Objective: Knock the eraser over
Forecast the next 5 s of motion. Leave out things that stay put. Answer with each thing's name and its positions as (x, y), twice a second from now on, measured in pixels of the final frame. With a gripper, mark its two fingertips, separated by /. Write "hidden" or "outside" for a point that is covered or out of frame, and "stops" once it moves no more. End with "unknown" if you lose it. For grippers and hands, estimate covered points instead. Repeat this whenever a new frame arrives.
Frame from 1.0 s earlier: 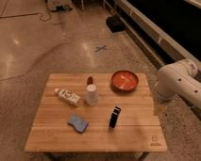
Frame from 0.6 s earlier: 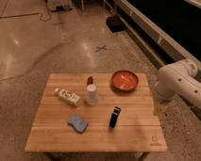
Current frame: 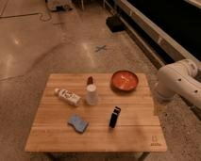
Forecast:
robot's right gripper: (154, 113)/(149, 95) (154, 113)/(149, 95) (144, 116)/(139, 98) (132, 120)/(127, 102) (126, 121)/(121, 103) (123, 120)/(117, 103) (120, 119)/(115, 102) (120, 119)/(115, 101) (119, 118)/(114, 101) stops

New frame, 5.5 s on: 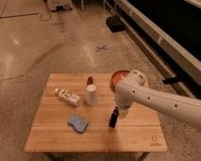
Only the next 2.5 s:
black whiteboard eraser: (115, 117) (115, 117) (115, 117) (114, 117) (111, 116) (108, 116)
robot's right gripper: (119, 116)/(114, 99) (120, 115)/(114, 99) (120, 115)/(114, 98) (120, 114)/(115, 99) (115, 108)/(114, 105) (110, 109)/(108, 105)

